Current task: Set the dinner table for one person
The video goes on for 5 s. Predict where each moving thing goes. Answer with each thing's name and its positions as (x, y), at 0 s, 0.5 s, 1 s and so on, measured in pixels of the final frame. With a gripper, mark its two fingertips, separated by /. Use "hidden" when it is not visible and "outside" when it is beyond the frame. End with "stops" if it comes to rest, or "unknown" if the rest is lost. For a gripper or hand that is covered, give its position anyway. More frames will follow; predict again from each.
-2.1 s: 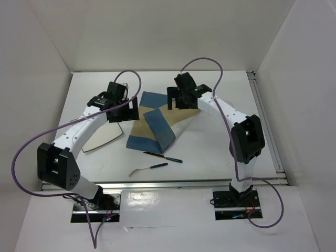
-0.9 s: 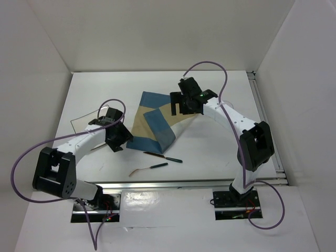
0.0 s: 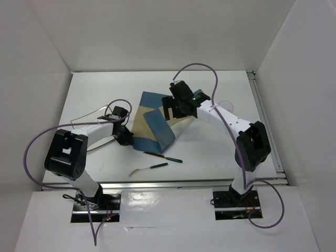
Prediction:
blue and tan placemat: (162, 119) (163, 119) (163, 119) (163, 119) (164, 114) (159, 90) (164, 101) (171, 121) (171, 120) (168, 117) (166, 116)
robot's left gripper: (131, 143)/(132, 143) (130, 138)/(130, 138) (130, 137)/(130, 137) (132, 135)/(132, 135) (133, 126)/(133, 126) (127, 70)/(127, 70) (121, 126)/(128, 120) (127, 112)/(131, 110) (141, 131)/(141, 131) (140, 133)/(140, 133) (134, 132)/(134, 131)
robot's right gripper: (167, 118)/(183, 114) (148, 115)/(157, 112) (142, 120)/(152, 117) (148, 119)/(148, 119) (154, 107)/(154, 107) (186, 49)/(186, 49) (191, 108)/(204, 112) (201, 108)/(202, 108) (199, 137)/(199, 137) (194, 130)/(195, 130) (196, 131)/(197, 131)

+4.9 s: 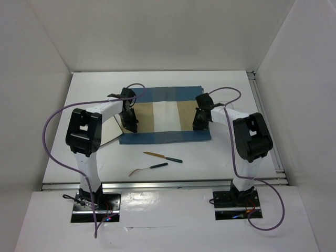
robot's left gripper: (135, 132)/(135, 131) (134, 132)/(135, 132) (128, 116)/(137, 113) (94, 121)/(105, 113) (93, 113)/(103, 104) (95, 116)/(105, 106) stops
robot's right gripper: (195, 129)/(195, 129) (198, 134)/(199, 135) (191, 114)/(197, 116) (171, 112)/(182, 113) (124, 132)/(134, 132) (117, 130)/(125, 131) (115, 135)/(122, 135) (114, 135)/(121, 136) (113, 133)/(119, 135) (115, 133)/(117, 133) (115, 128)/(116, 129)

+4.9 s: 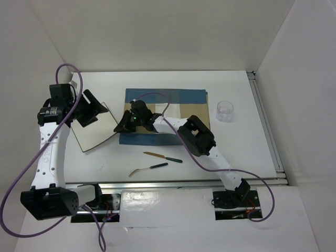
square white plate: (96, 128) (98, 125) (116, 108) (135, 98) (147, 101) (159, 105) (164, 111) (165, 112) (166, 113) stops
robot's left gripper: (96, 119)/(107, 109) (95, 110)/(106, 101) (95, 109)/(106, 99) (96, 108)/(106, 99) (97, 108)/(107, 99) (97, 109)/(108, 100) (97, 109)/(108, 100) (97, 109)/(108, 100) (98, 110)/(109, 101) (100, 113)/(110, 104) (102, 114)/(111, 105)
robot's right gripper: (115, 131)/(116, 131) (119, 123)/(120, 124) (129, 114)/(130, 115) (161, 102)/(162, 103) (176, 113)/(176, 114) (178, 113)/(179, 114) (178, 118)/(179, 119) (179, 119)/(180, 120) (177, 116)/(183, 125) (177, 121)/(186, 130) (180, 120)/(191, 127)

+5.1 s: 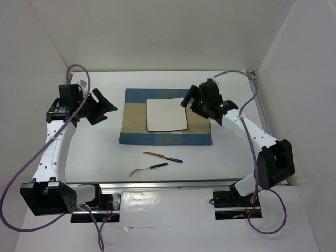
clear drinking glass: hidden hidden (225, 111) (223, 109) (217, 98) (198, 97) stops
robot's left gripper: (107, 117)/(117, 108) (129, 124)/(146, 121) (133, 130)/(151, 129) (137, 131)/(154, 131) (137, 129)/(154, 129) (136, 128)/(154, 129) (135, 129)/(153, 129) (135, 129)/(153, 129) (129, 150)/(146, 148) (118, 146)/(134, 137) (117, 145)/(133, 136)
robot's right gripper: (183, 104)/(196, 111) (238, 93)/(249, 102) (227, 110)/(236, 116) (230, 113)/(231, 114) (223, 94)/(223, 94) (206, 97)/(206, 97) (207, 97)/(207, 97) (198, 84)/(213, 90) (187, 104)/(196, 104) (168, 156)/(174, 150) (171, 164)/(177, 158)

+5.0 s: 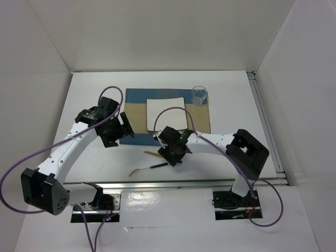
gold knife with dark handle: (163, 156) (166, 153) (167, 154) (184, 135) (196, 125) (197, 122) stops
robot's left gripper: (117, 144)/(133, 136) (118, 143)/(134, 135) (119, 142)/(135, 134) (122, 140)/(137, 132) (122, 139)/(137, 131) (126, 142)/(142, 137) (127, 146)/(144, 142) (126, 143)/(143, 139) (137, 162)/(153, 152) (138, 152)/(153, 141) (112, 114)/(128, 102)
robot's right gripper: (171, 164)/(177, 158) (172, 160)/(173, 159) (174, 162)/(176, 160) (187, 144)/(189, 144) (197, 132)/(199, 132) (196, 130)/(198, 130) (194, 128)/(202, 129) (194, 117)/(205, 119) (184, 121)/(197, 120) (180, 132)/(193, 129) (164, 166)/(171, 156)

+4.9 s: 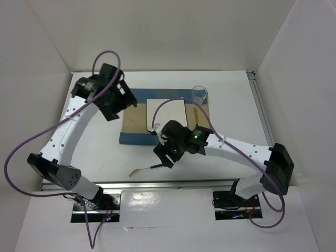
gold fork with dark handle: (149, 169) (149, 168) (148, 168) (146, 162) (143, 153) (132, 119) (135, 108) (134, 114) stops
robot's left gripper: (119, 117)/(135, 106) (106, 111)/(120, 98) (100, 112)/(114, 98) (98, 112)/(111, 98) (96, 111)/(109, 97) (96, 108)/(108, 93) (97, 109)/(109, 95) (96, 112)/(109, 98) (96, 114)/(108, 100) stops
robot's right gripper: (164, 164)/(171, 154) (159, 166)/(163, 156) (156, 168)/(159, 161) (156, 167)/(157, 165) (150, 162)/(151, 159) (138, 127)/(141, 126) (136, 116)/(138, 116) (133, 122)/(135, 122) (133, 121)/(135, 122) (133, 122)/(137, 123) (133, 121)/(140, 122)

